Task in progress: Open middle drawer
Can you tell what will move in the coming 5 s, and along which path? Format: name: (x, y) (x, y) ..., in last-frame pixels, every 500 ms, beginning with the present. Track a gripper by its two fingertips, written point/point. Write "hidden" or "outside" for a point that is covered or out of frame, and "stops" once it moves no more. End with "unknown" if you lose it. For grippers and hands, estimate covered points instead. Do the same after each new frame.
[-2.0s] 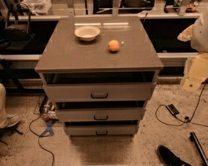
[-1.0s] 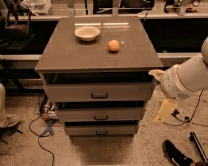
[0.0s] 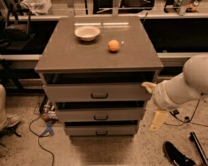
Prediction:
robot gripper: (142, 85)/(152, 130) (134, 97)/(145, 137) (129, 103)/(140, 140) (125, 107)/(135, 142) (121, 112)/(131, 143) (116, 111)/(126, 142) (114, 108)/(123, 138) (113, 104)/(122, 134) (110, 103)/(119, 133) (111, 106)/(117, 128) (111, 108)/(114, 122)

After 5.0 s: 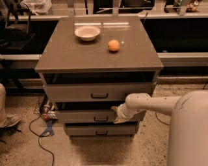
gray drawer with black handle: (100, 113) (100, 115) (100, 116) (100, 117) (100, 117) (100, 117) (100, 117) (100, 117) (100, 118) (101, 120) (101, 122)
robot gripper: (111, 108)/(114, 122) (112, 111)/(114, 121) (113, 113)/(115, 121) (113, 114)/(116, 125) (114, 110)/(118, 130) (114, 107)/(121, 135) (115, 107)/(122, 137) (116, 110)/(121, 136) (119, 116)/(120, 130) (123, 119)/(124, 130) (126, 123)/(126, 133)

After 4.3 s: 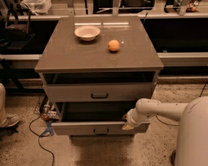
gray drawer with black handle: (100, 120) (101, 121) (101, 122) (100, 122) (100, 123) (100, 123) (100, 123) (100, 123) (100, 124) (100, 126) (100, 129)
robot gripper: (122, 118)/(123, 129) (125, 122)/(126, 132) (126, 122)/(126, 133) (126, 123)/(126, 133) (127, 124)/(129, 141) (128, 117)/(131, 145) (129, 116)/(133, 149) (130, 120)/(134, 150) (129, 126)/(132, 144) (129, 132)/(130, 142) (131, 137)/(132, 148)

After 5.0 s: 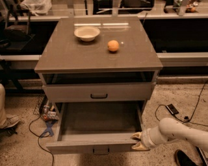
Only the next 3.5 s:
robot gripper: (131, 137)/(132, 148) (132, 139)/(133, 150) (133, 141)/(134, 151) (133, 141)/(134, 153) (133, 142)/(135, 154) (135, 138)/(137, 158) (136, 133)/(139, 163) (137, 130)/(141, 165)

